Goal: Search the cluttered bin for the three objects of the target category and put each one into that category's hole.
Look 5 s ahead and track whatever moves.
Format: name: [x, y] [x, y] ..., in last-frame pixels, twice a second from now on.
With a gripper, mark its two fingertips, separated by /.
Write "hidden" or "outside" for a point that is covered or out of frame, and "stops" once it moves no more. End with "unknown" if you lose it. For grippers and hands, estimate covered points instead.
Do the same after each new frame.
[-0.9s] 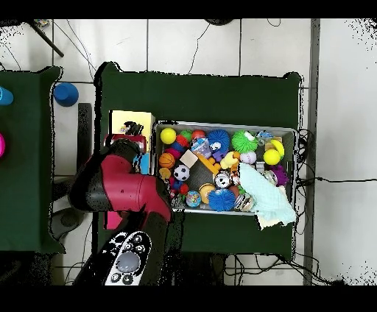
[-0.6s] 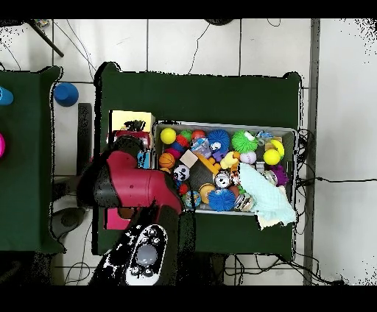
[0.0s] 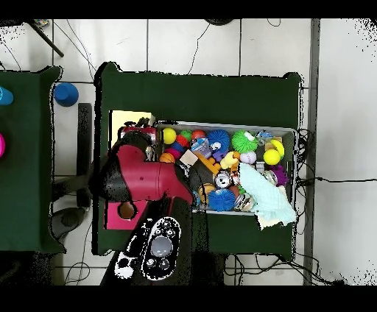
gripper: [150, 118]/[150, 118] [143, 116]/[143, 116] [138, 114]/[138, 114] [137, 117]/[137, 117] [136, 120]/[136, 120] [136, 123]/[136, 123] [132, 123]/[132, 123] stops

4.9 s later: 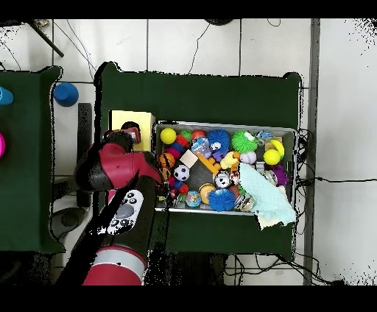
gripper: [133, 122]/[133, 122] [133, 121]/[133, 121] [138, 119]/[138, 119] [137, 119]/[137, 119] [135, 121]/[135, 121] [133, 124]/[133, 124] [129, 127]/[129, 127] [128, 125]/[128, 125] [127, 125]/[127, 125] [121, 123]/[121, 123] [121, 122]/[121, 122]

